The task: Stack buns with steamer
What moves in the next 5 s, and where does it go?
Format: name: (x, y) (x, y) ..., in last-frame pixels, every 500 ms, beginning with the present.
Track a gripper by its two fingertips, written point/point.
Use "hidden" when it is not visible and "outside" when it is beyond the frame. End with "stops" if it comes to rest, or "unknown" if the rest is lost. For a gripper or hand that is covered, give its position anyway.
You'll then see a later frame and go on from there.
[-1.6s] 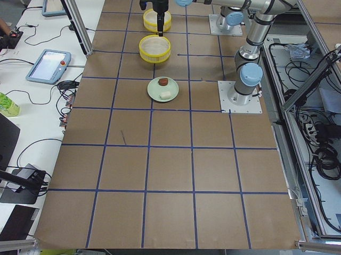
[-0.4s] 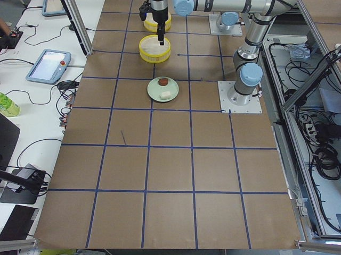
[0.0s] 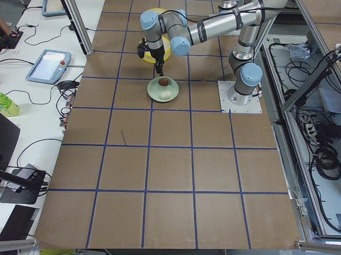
white bun: (165, 95) (165, 95) (164, 94) (160, 89) (155, 73) (150, 56) (148, 48) (148, 48) hidden hidden hidden
yellow steamer basket: (157, 20) (157, 20) (157, 20) (157, 20) (157, 17) (156, 14) (156, 12) (154, 10) (152, 17) (152, 23) (152, 29)
left gripper: (161, 76)/(161, 72) (163, 89)/(163, 84) (164, 97)/(164, 92) (160, 91)/(160, 87) (155, 75)/(155, 70) (151, 58)/(151, 54) (148, 50)/(148, 46) (148, 51)/(149, 46) (154, 67)/(154, 62) (158, 76)/(157, 71) (160, 80)/(160, 75)
right gripper: outside outside (158, 14)/(158, 10) (158, 13)/(158, 10) (158, 10)/(158, 7) (157, 7)/(157, 5) (156, 4)/(156, 2) (156, 2)/(156, 0) (156, 9)/(156, 7) (156, 16)/(156, 14) (157, 22)/(157, 20)

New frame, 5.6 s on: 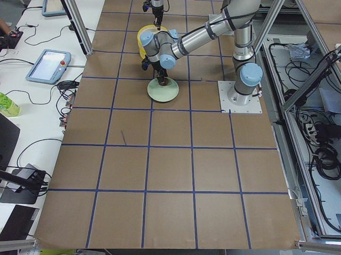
brown bun: (163, 81) (163, 81) (161, 78) (158, 75) (156, 70) (154, 60) (151, 49) (150, 42) stops
left gripper: (163, 85)/(163, 80) (163, 84)/(162, 79) (161, 81)/(160, 76) (158, 77)/(158, 73) (156, 72)/(156, 68) (153, 61)/(154, 57) (151, 51)/(151, 46) (151, 42)/(152, 38) (158, 39)/(158, 35) (164, 36)/(164, 32) (167, 34)/(167, 30)

